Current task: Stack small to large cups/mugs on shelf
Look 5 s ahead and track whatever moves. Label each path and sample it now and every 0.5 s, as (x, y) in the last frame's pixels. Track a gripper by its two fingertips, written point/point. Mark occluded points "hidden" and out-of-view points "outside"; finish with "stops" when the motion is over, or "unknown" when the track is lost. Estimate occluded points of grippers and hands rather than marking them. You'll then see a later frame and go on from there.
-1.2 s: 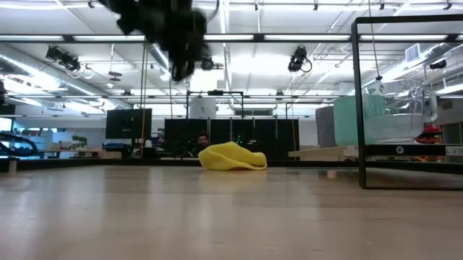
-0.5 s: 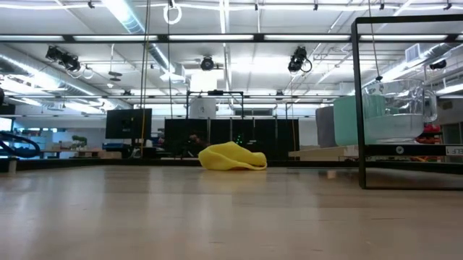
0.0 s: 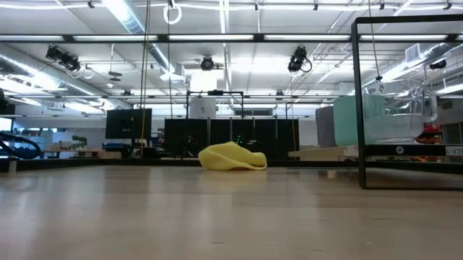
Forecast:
robot's left gripper: outside outside outside (120, 40)/(116, 33) (122, 81)/(122, 77) (121, 85)/(121, 81) (119, 91)/(119, 87) (119, 92)/(118, 90) (117, 98)/(116, 96) stops
robot's right gripper: outside outside outside outside (361, 37)/(359, 42) (360, 49)/(357, 53) (361, 61)/(358, 65) stops

